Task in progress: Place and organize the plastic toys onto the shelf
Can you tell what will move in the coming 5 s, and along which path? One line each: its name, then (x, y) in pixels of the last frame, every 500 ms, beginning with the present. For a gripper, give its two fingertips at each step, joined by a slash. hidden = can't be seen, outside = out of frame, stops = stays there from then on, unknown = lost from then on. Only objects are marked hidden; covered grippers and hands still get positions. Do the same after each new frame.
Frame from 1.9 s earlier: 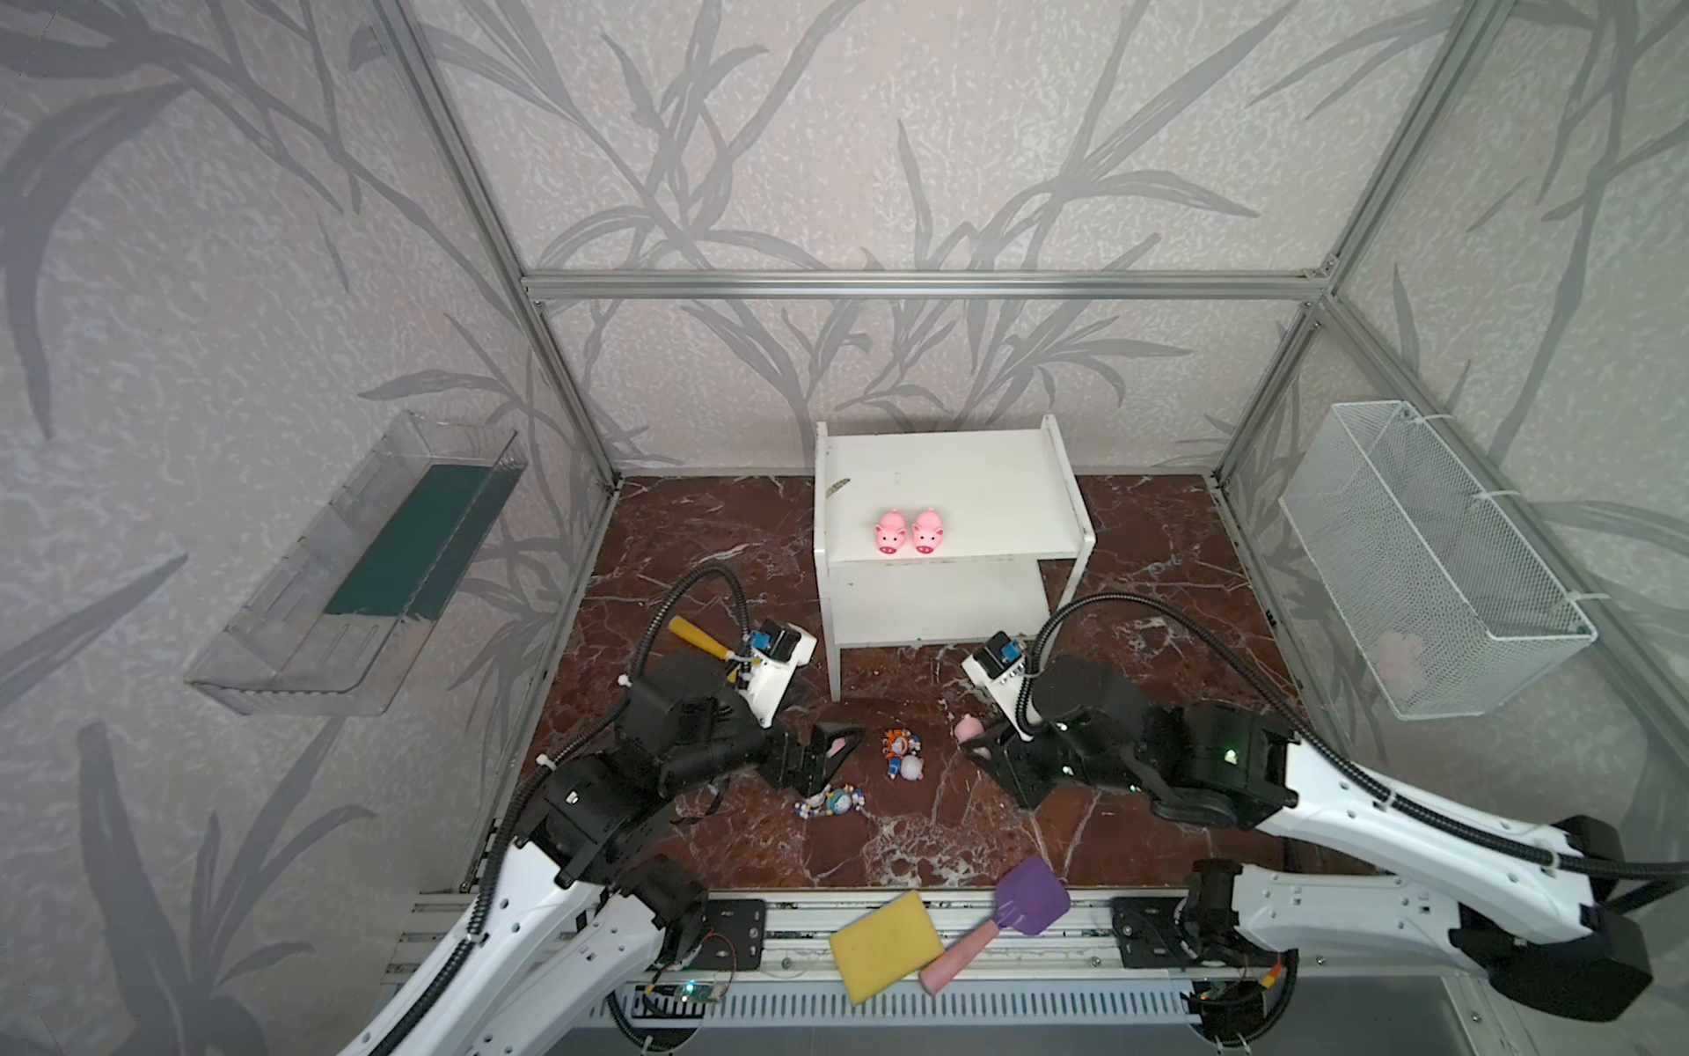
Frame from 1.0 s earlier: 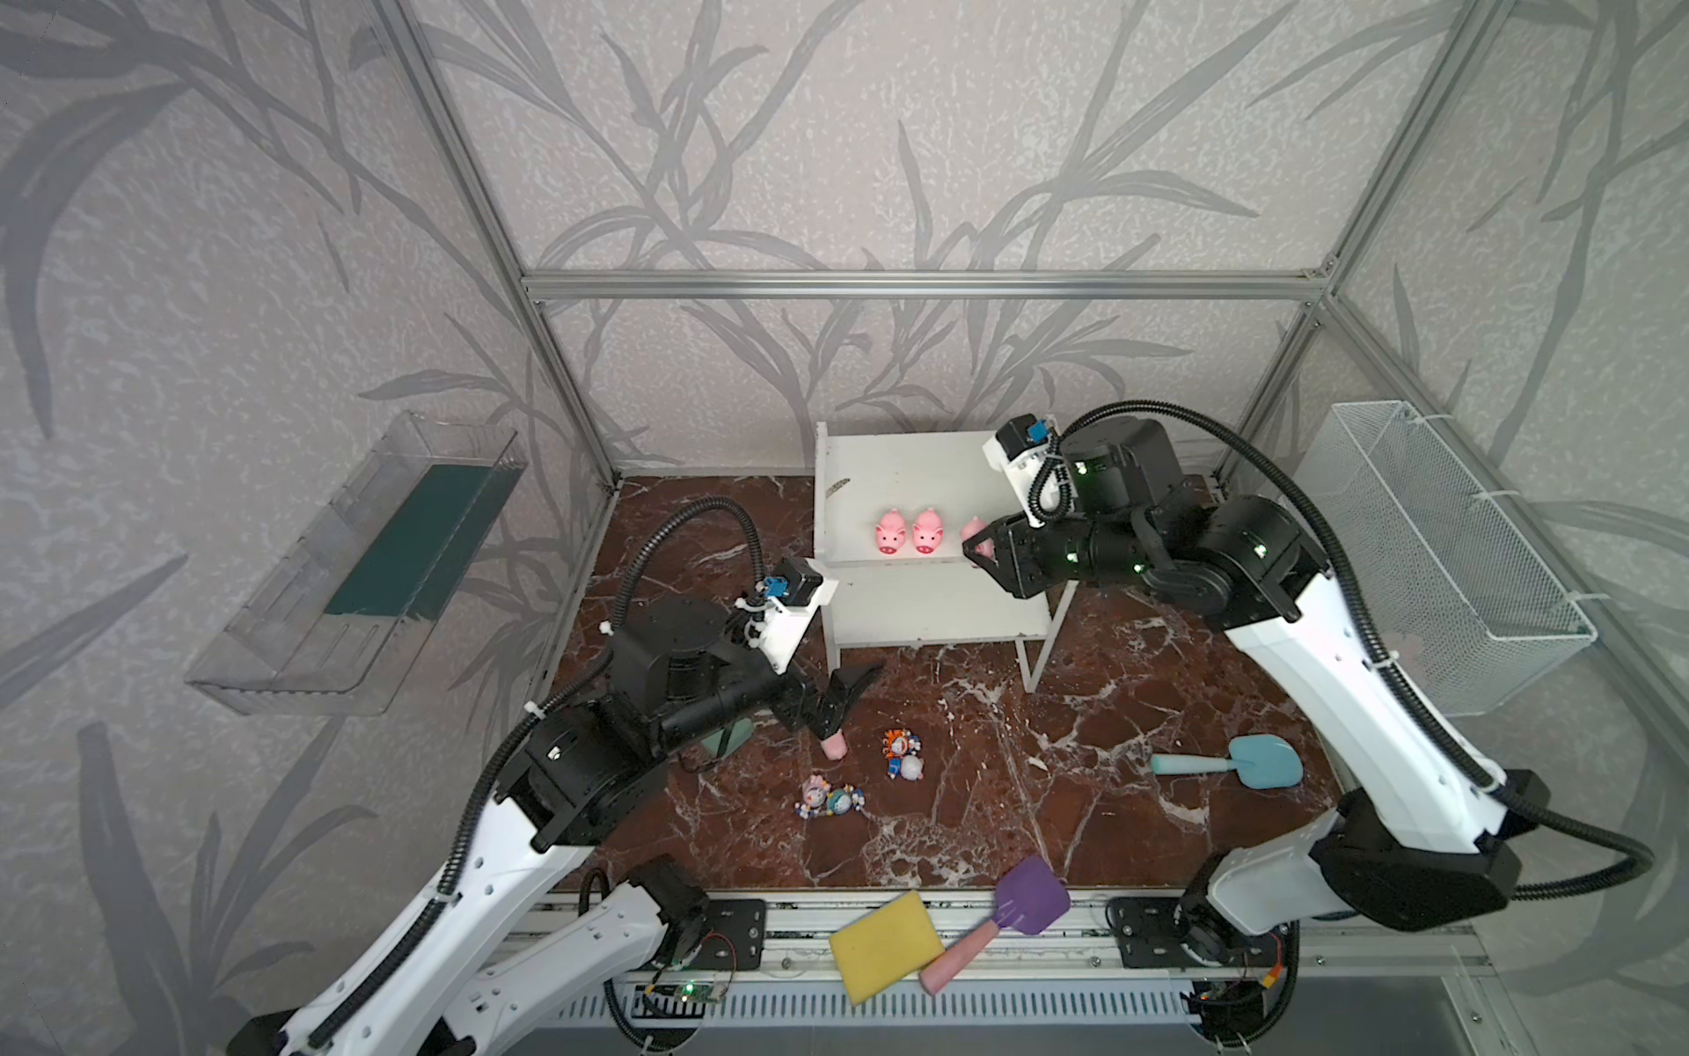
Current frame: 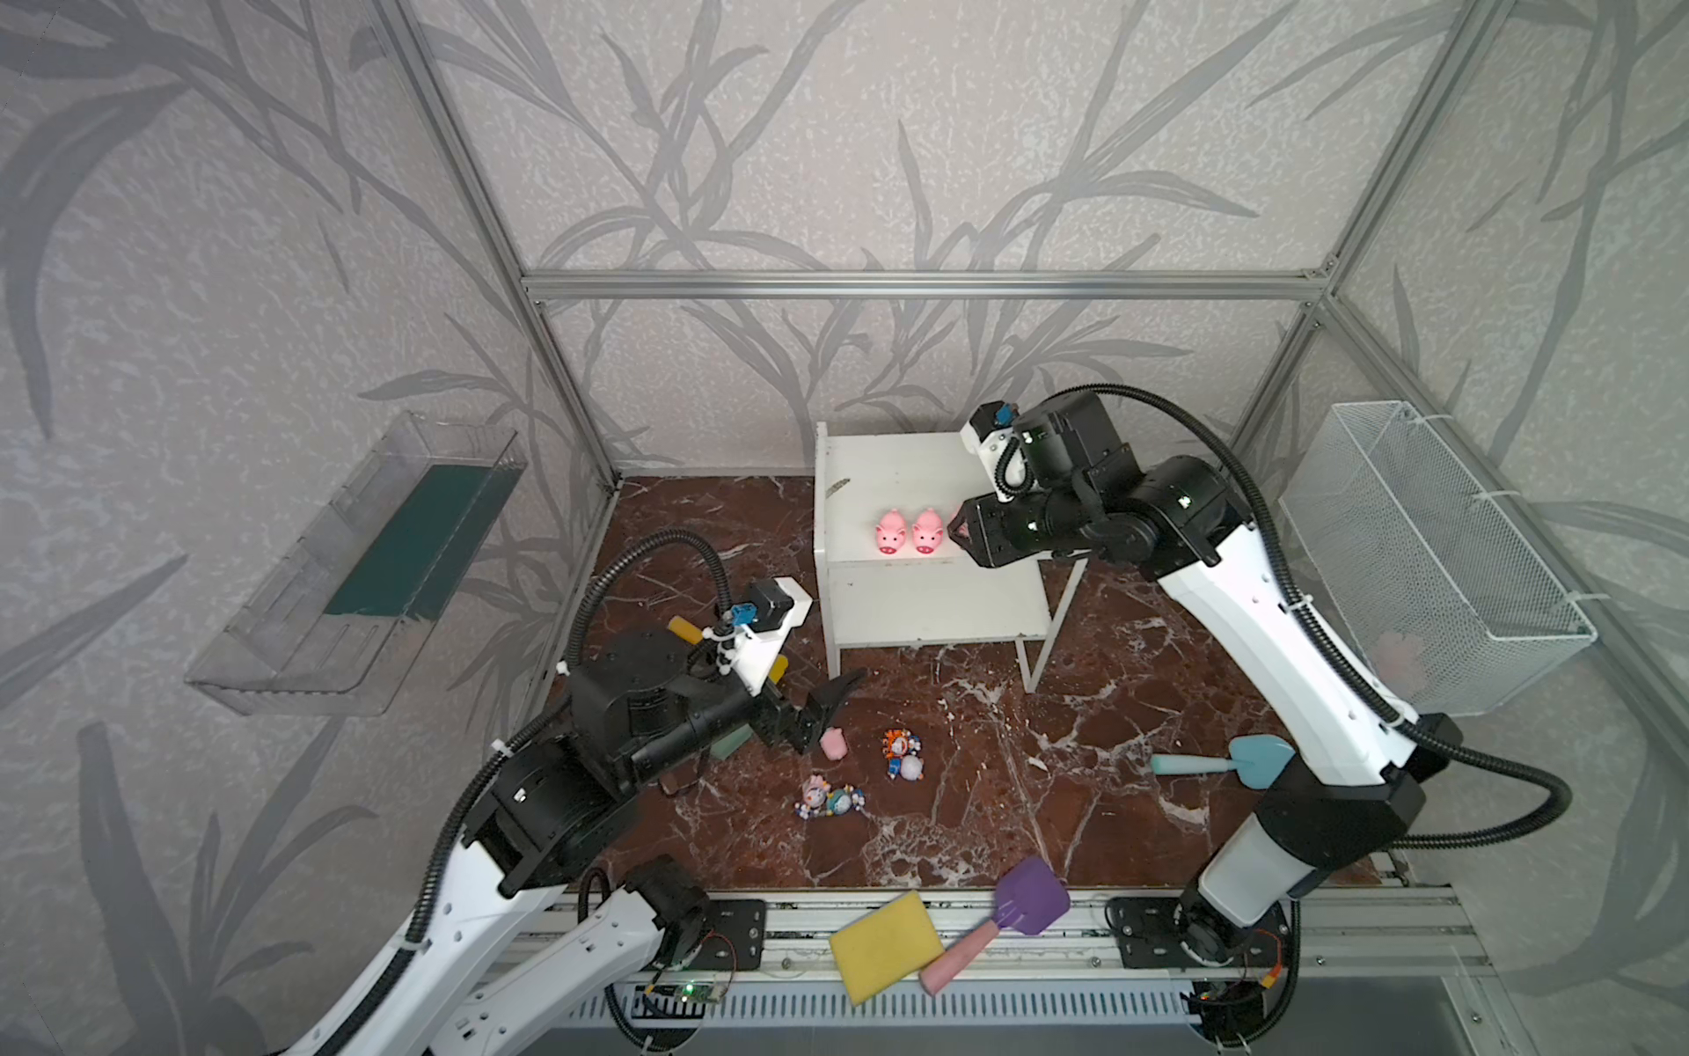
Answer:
robot's left gripper: (806, 606)/(864, 672) (806, 607)/(864, 673) (798, 610)/(857, 674) (793, 685)/(854, 718) (794, 729)/(854, 736) (807, 745)/(857, 743) (819, 743)/(854, 738) (814, 736)/(830, 734) (863, 763)/(871, 766) (991, 806)/(1000, 817) (1006, 813)/(1021, 834)
robot's right gripper: (949, 530)/(974, 522) (958, 508)/(994, 496) (968, 542)/(990, 528) (949, 730)/(961, 704) (965, 777)/(981, 750) (984, 786)/(1004, 756) (993, 787)/(1013, 756) (998, 788)/(1019, 758) (1030, 782)/(1057, 766) (1057, 805)/(1088, 799) (1067, 807)/(1104, 805)

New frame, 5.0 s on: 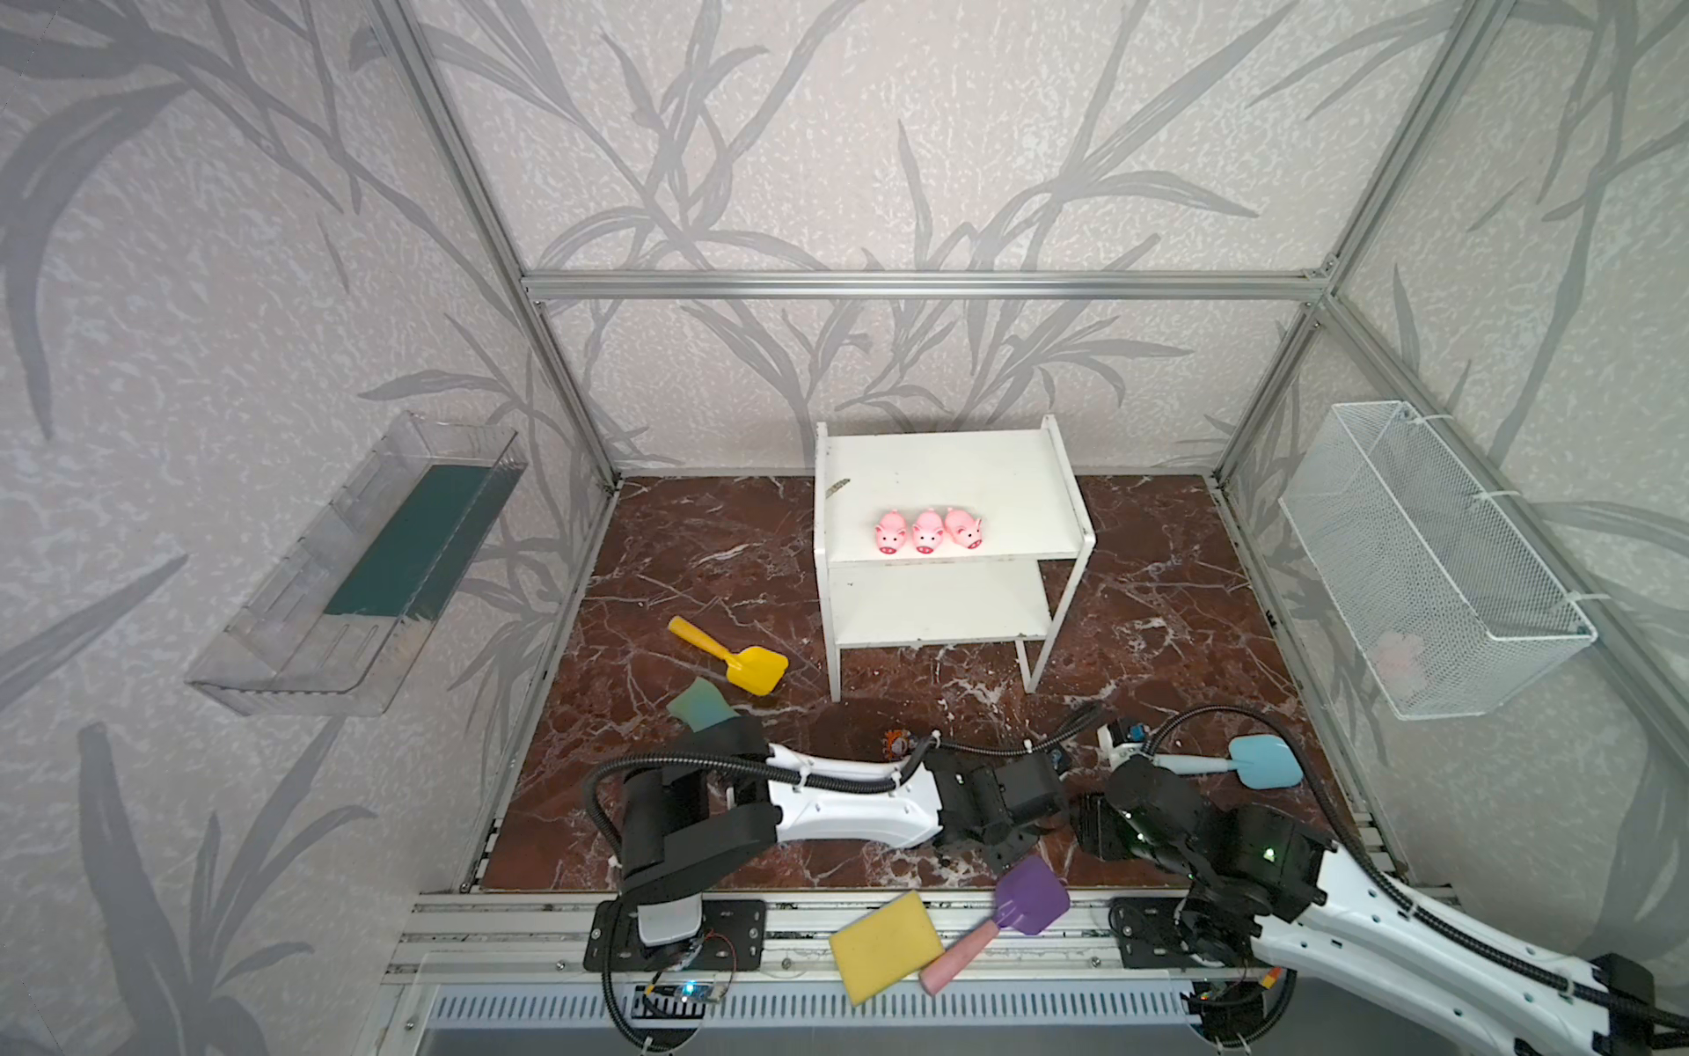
pink toy pig: hidden hidden hidden hidden hidden (992, 816) hidden hidden hidden (1021, 678) (1026, 579)
robot's left gripper: (1006, 813)/(1021, 834) (996, 812)/(1018, 842) (962, 815)/(987, 847) (954, 795)/(980, 825) (940, 785)/(973, 823) (895, 772)/(945, 832) (880, 771)/(929, 832) (878, 772)/(927, 833) (875, 767)/(923, 830) (874, 690)/(923, 768) (849, 624)/(906, 703)
robot's right gripper: (1067, 807)/(1104, 805) (1061, 808)/(1095, 805) (1042, 807)/(1067, 803) (1027, 812)/(1049, 806) (1008, 838)/(1040, 821) (976, 834)/(1012, 812) (972, 824)/(1001, 807) (987, 827)/(1009, 813) (982, 799)/(996, 789) (1010, 723)/(1024, 710) (1021, 592)/(1036, 582)

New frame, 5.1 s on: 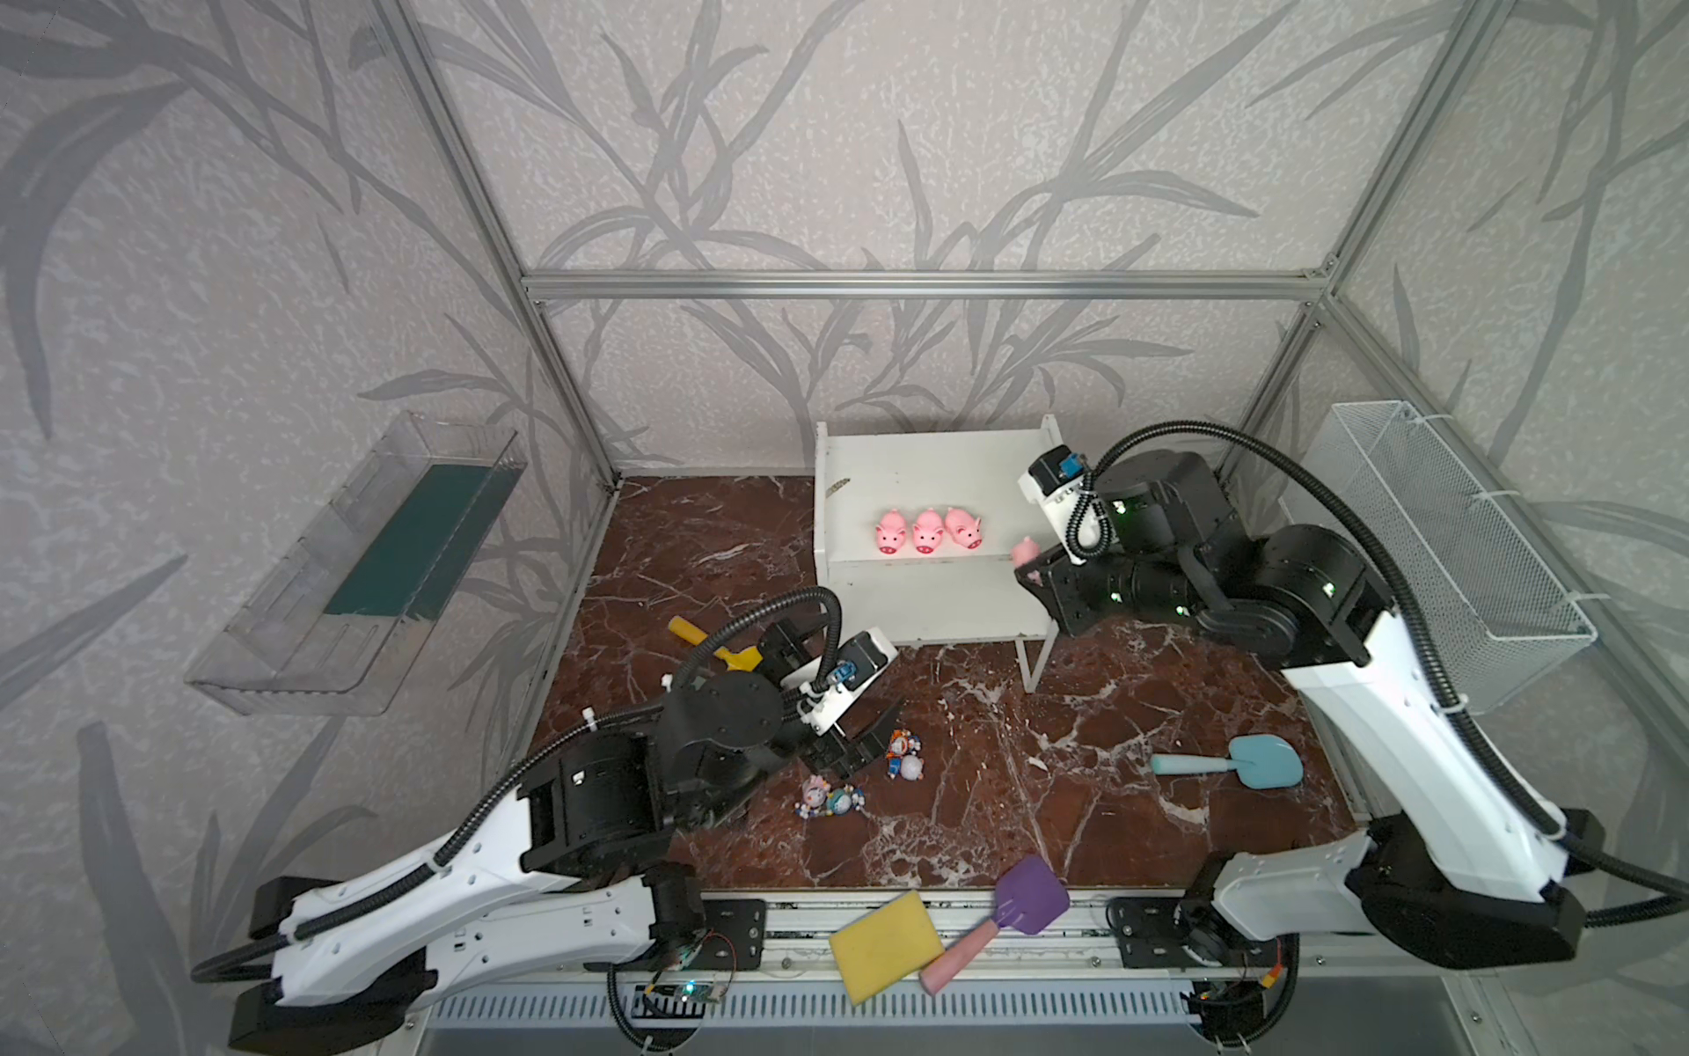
pink toy pig: (1027, 554) (1016, 533) (1010, 518) (1004, 522) (1003, 523) (1003, 523) (990, 532) stops
robot's right gripper: (1018, 573)/(1033, 564) (1007, 551)/(1022, 543) (998, 532)/(1015, 525) (995, 523)/(1025, 511) (1020, 507)/(1042, 497) (1022, 509)/(1042, 499) (1005, 519)/(1024, 509) (1001, 528)/(1020, 517) (1010, 547)/(1028, 534) (980, 559)/(1011, 531) (976, 545)/(1002, 523)

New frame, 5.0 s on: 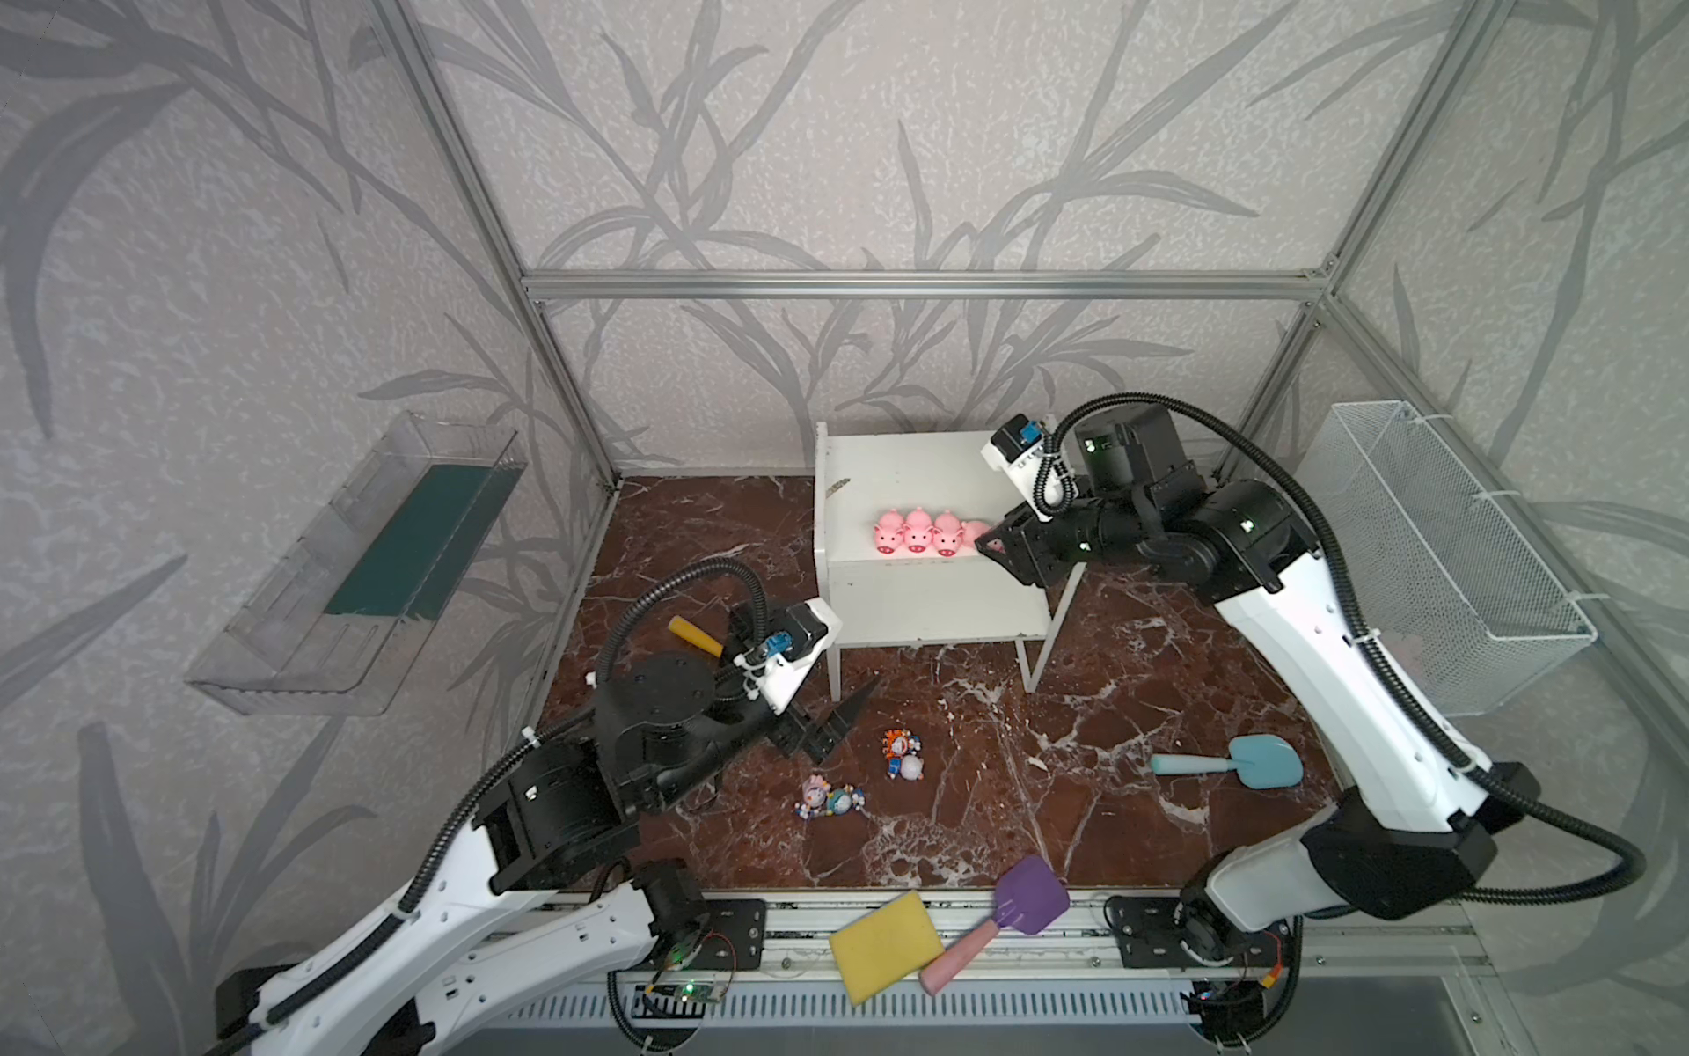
robot's right gripper: (975, 545)/(1001, 523) (974, 547)/(992, 530) (981, 535)/(995, 525) (981, 535)/(1009, 515) (1006, 513)/(1036, 496) (1018, 484)/(1048, 468) (1009, 511)/(1036, 493) (1006, 528)/(1033, 508) (1006, 545)/(1036, 510) (974, 568)/(996, 518) (974, 548)/(986, 518)

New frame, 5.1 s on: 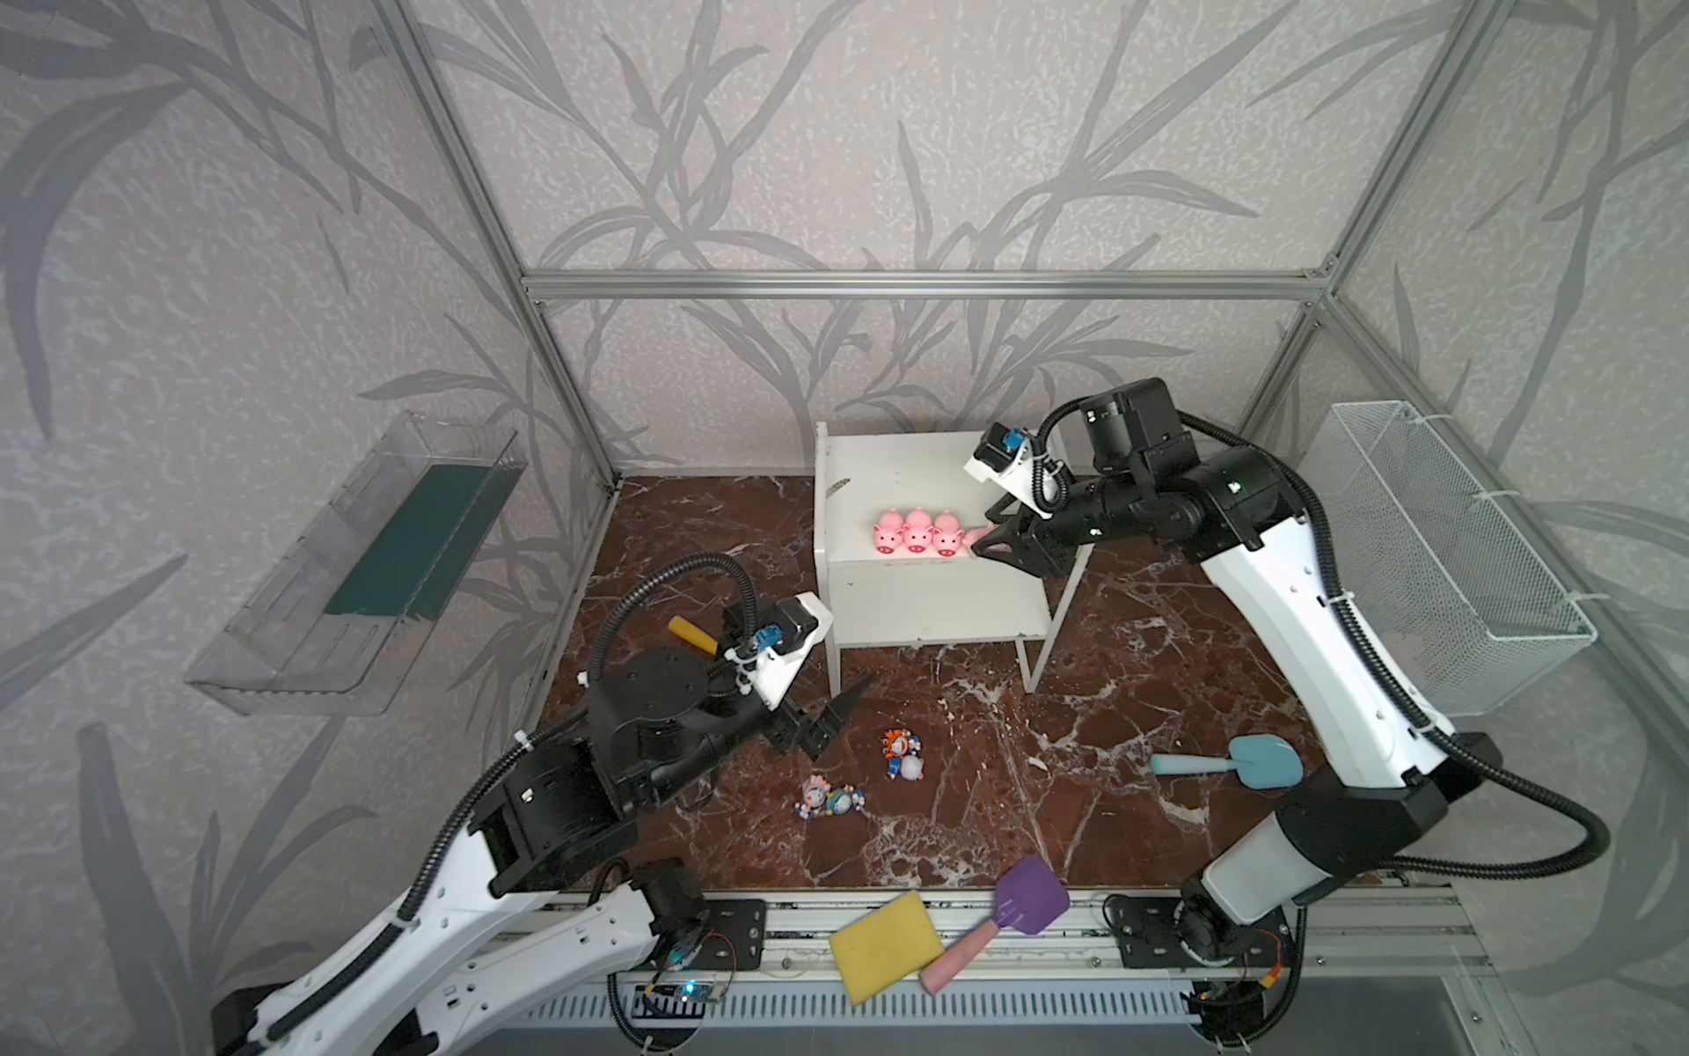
pink toy pig: (982, 541) (991, 533) (996, 517) (996, 510) (994, 513) (987, 520) (987, 520) (987, 520) (983, 525) (977, 532) (972, 535)
robot's right gripper: (974, 548)/(985, 520) (989, 534)/(996, 520) (998, 505)/(1009, 494) (990, 506)/(1007, 498) (978, 507)/(996, 500) (993, 482)/(1024, 471) (1004, 479)/(1022, 472) (987, 488)/(1002, 479) (993, 505)/(1007, 496) (989, 522)/(1004, 512) (984, 527)/(999, 517)

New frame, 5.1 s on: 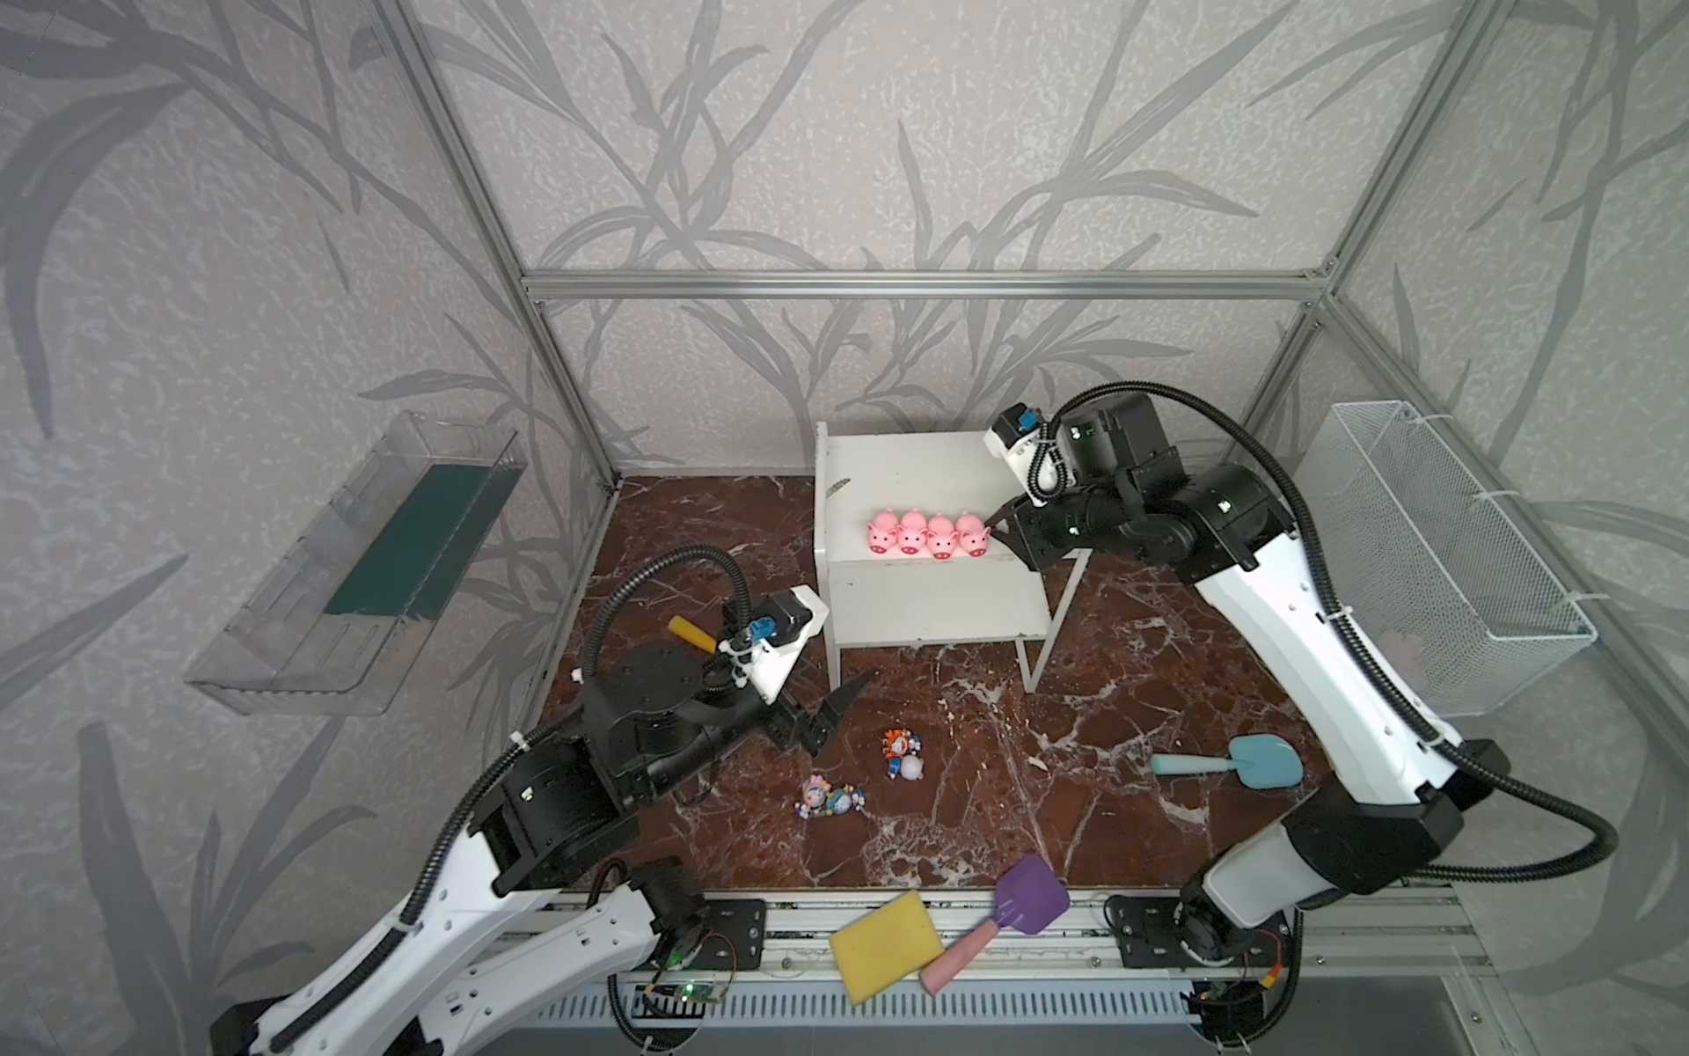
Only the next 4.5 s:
small blue and white figurine: (908, 766) (908, 766) (908, 766) (908, 766) (908, 766) (908, 766) (909, 774) (918, 798) (924, 807) hidden
robot's left gripper: (812, 600)/(874, 670) (811, 601)/(875, 667) (819, 671)/(880, 714) (812, 740)/(873, 769) (820, 762)/(876, 788) (850, 752)/(881, 765) (879, 738)/(906, 749) (899, 769)/(921, 779) (881, 771)/(926, 798) (905, 797)/(933, 835)
robot's right gripper: (987, 526)/(1002, 516) (1025, 524)/(1042, 512) (1055, 728)/(1085, 682) (972, 827)/(999, 792) (917, 799)/(938, 777) (940, 804)/(957, 789) (964, 812)/(980, 798) (958, 812)/(973, 798) (966, 802)/(982, 787) (995, 804)/(1020, 781)

